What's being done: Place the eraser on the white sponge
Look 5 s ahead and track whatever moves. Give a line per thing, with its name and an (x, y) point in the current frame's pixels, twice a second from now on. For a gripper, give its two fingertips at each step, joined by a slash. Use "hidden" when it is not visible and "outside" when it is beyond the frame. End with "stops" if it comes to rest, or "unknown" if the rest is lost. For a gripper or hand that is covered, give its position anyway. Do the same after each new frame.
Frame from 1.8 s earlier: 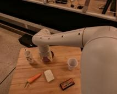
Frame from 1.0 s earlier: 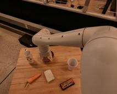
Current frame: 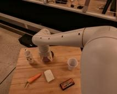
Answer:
robot's right gripper: (41, 61)/(53, 60) (41, 61)/(53, 60) (41, 61)/(53, 60) (45, 62)/(56, 62) (49, 70)/(61, 71) (51, 73)/(63, 75) (51, 73)/(63, 75) (50, 69)/(62, 72) (54, 69)/(66, 72) (54, 70)/(67, 74) (54, 70)/(67, 74)

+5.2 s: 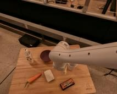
robot's right gripper: (53, 71)/(66, 74) (42, 73)/(54, 72) (41, 73)/(53, 71) (44, 78)/(56, 74) (47, 80)/(59, 76) (51, 82)/(62, 79) (53, 82)/(65, 80) (55, 82)/(66, 81) (57, 82)/(68, 82) (59, 85)/(71, 85) (60, 85)/(71, 86)

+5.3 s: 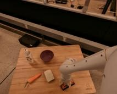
black and orange eraser: (67, 84) (68, 85) (69, 85) (69, 85) (68, 83) (66, 80) (65, 78) (62, 76) (58, 75) (53, 74) (50, 73)
robot's right gripper: (60, 84)/(71, 86) (60, 84)/(71, 86) (62, 85)/(73, 87) (63, 85)/(70, 87) (66, 85)/(67, 85) (65, 82)/(66, 82) (63, 81)/(64, 81) (62, 80)/(63, 80) (56, 78)/(57, 78) (51, 78)/(51, 78) (48, 79)/(49, 78)

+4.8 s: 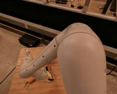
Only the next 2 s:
robot's right gripper: (49, 79)/(49, 78) (48, 79)/(49, 78) (48, 79)/(49, 78) (49, 78)/(50, 77) (50, 71)/(51, 70)

